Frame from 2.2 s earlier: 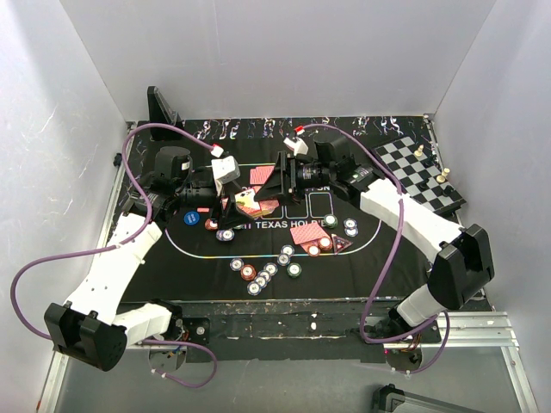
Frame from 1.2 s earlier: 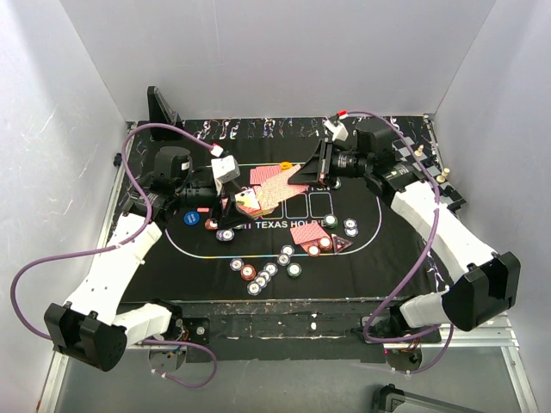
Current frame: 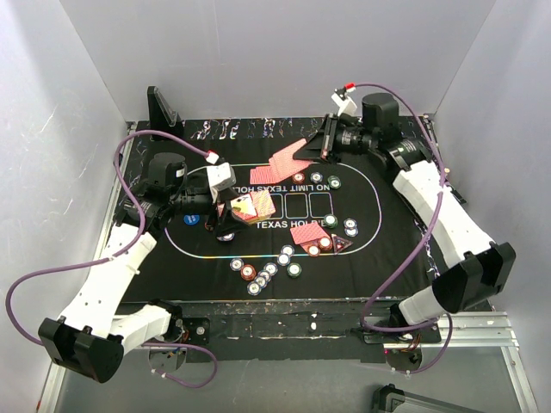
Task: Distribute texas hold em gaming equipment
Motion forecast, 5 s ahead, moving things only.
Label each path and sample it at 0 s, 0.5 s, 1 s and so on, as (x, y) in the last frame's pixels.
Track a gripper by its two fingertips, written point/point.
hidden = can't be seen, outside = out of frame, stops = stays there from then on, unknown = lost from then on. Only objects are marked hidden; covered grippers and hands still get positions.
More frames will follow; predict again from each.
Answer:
card box with red-backed deck: (249, 207) (241, 222) (237, 231) (236, 231) (236, 229) (237, 227) stops
red-backed playing card: (290, 160) (282, 172) hidden hidden hidden hidden (266, 209) (266, 209) (266, 209) (266, 209) hidden
red-backed playing card: (263, 203) (256, 217) (251, 226) (251, 226) (251, 223) (251, 221) stops
robot's left gripper: (246, 207)/(250, 225) (238, 222)/(242, 242) (235, 229)/(238, 250) (234, 228)/(237, 249) (233, 227)/(237, 247) (233, 226)/(238, 247) stops
robot's right gripper: (294, 155)/(294, 155) (285, 169)/(285, 169) (280, 179)/(280, 179) (270, 190)/(270, 190) (255, 212)/(261, 207) (248, 221)/(265, 209) (264, 201)/(283, 196) (258, 206)/(275, 202) (260, 207)/(277, 203) (271, 209)/(287, 205) (247, 194)/(263, 190)

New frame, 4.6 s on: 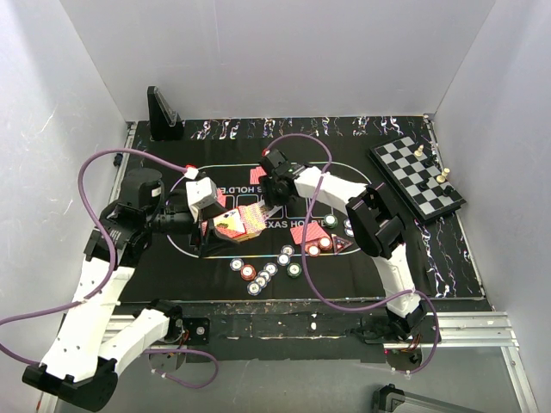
card box with red-backed deck: (238, 223) (237, 223) (237, 223) (237, 223) (237, 223) (237, 222) (238, 222) (238, 222) (240, 224) (243, 218) (246, 214)
red-backed playing card: (266, 209) hidden hidden hidden (268, 209) (268, 209) (272, 208) (279, 205) (282, 203) (282, 203) hidden
robot's left gripper: (235, 221)/(239, 242) (234, 222)/(239, 243) (234, 222)/(239, 243) (235, 221)/(239, 242) (235, 221)/(239, 242) (235, 221)/(240, 242) (235, 221)/(240, 242) (235, 221)/(240, 242) (237, 223)/(242, 243) (240, 217)/(245, 237) (243, 214)/(248, 232)
robot's right gripper: (270, 207)/(286, 203) (246, 203)/(262, 200) (248, 213)/(264, 210) (256, 219)/(272, 216) (245, 214)/(261, 211) (238, 221)/(253, 217) (243, 214)/(259, 211) (256, 209)/(272, 207) (256, 179)/(277, 180) (277, 187)/(289, 196) (255, 205)/(266, 211)

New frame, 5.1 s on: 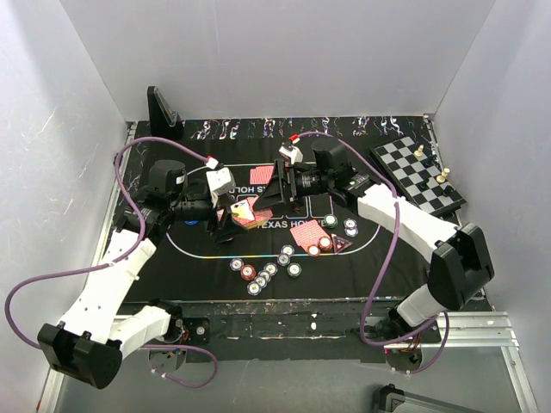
red-backed playing card: (261, 209) (261, 207) (264, 206) (269, 203) (276, 199) (291, 188) (307, 179) hidden hidden hidden hidden
robot's right gripper: (253, 206)/(264, 214) (253, 205)/(260, 212) (261, 204)/(266, 210) (273, 198)/(275, 201) (282, 194)/(282, 194) (298, 180)/(298, 180) (310, 179)/(310, 179) (311, 184)/(311, 184) (307, 193)/(307, 193) (297, 201)/(297, 201) (293, 208)/(299, 204)

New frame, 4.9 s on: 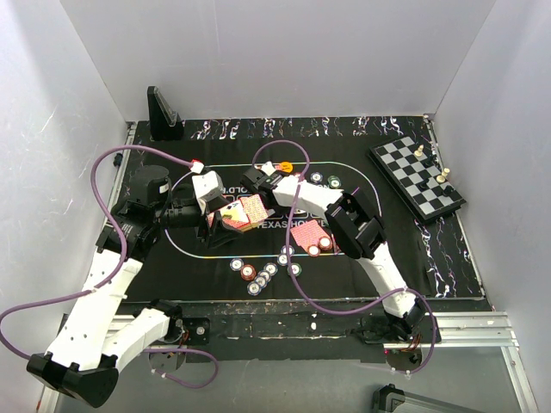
red-backed playing card: (254, 208) (254, 208) (254, 208) (256, 207) (258, 204) (259, 201) (260, 199) (264, 197) (266, 195) (266, 195) (270, 191)
robot's left gripper: (237, 213)/(243, 232) (237, 212)/(243, 232) (237, 213)/(243, 233) (238, 214)/(244, 233) (240, 209)/(246, 228) (243, 203)/(249, 221) stops
robot's right gripper: (294, 208)/(298, 205) (283, 210)/(296, 204) (277, 206)/(293, 201) (275, 172)/(296, 172) (260, 189)/(274, 194) (249, 201)/(263, 208) (257, 196)/(266, 205) (264, 192)/(270, 199) (269, 187)/(278, 197) (260, 193)/(267, 200) (270, 189)/(272, 191)

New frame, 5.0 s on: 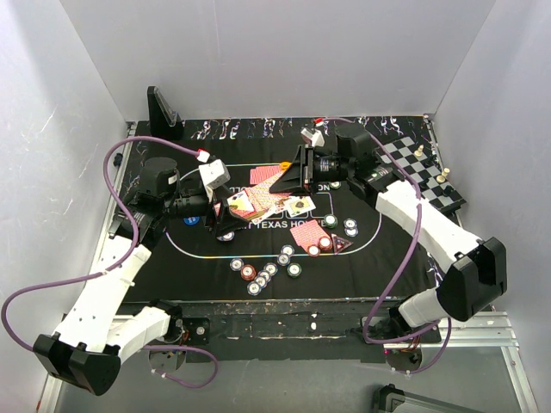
red-backed playing card: (270, 191) (285, 184) (296, 181) (284, 205) (267, 220) stops
robot's right gripper: (270, 188)/(272, 191) (282, 182)/(282, 182) (297, 181)/(297, 181) (284, 206)/(284, 206) (268, 220)/(268, 220) (268, 221)/(271, 222) (266, 218)/(279, 221) (264, 193)/(285, 197) (278, 166)/(292, 175) (251, 196)/(264, 202) (252, 203)/(259, 209)

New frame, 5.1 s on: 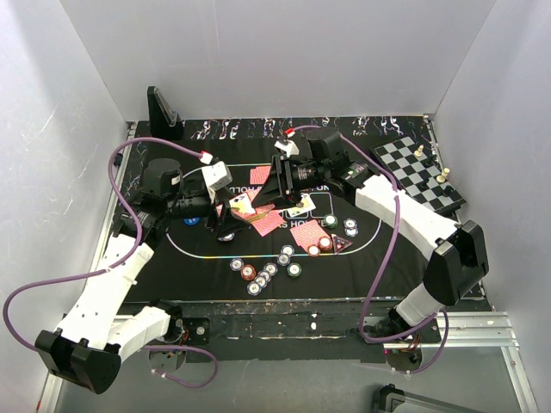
red-backed playing card: (262, 200) (269, 196) (277, 192) (276, 198) (271, 214) (266, 224) stops
robot's left gripper: (243, 205)/(250, 223) (243, 207)/(249, 224) (242, 205)/(249, 223) (241, 205)/(248, 223) (241, 205)/(248, 223) (241, 205)/(248, 224) (241, 205)/(248, 224) (242, 209)/(249, 227) (244, 205)/(251, 223) (245, 203)/(251, 220) (233, 191)/(247, 215)
robot's right gripper: (253, 203)/(260, 208) (263, 201)/(267, 205) (281, 191)/(281, 192) (284, 191)/(284, 191) (266, 215)/(266, 215) (267, 220)/(276, 223) (270, 213)/(288, 217) (287, 164)/(296, 177) (259, 187)/(265, 201) (246, 203)/(248, 207) (249, 212)/(251, 214)

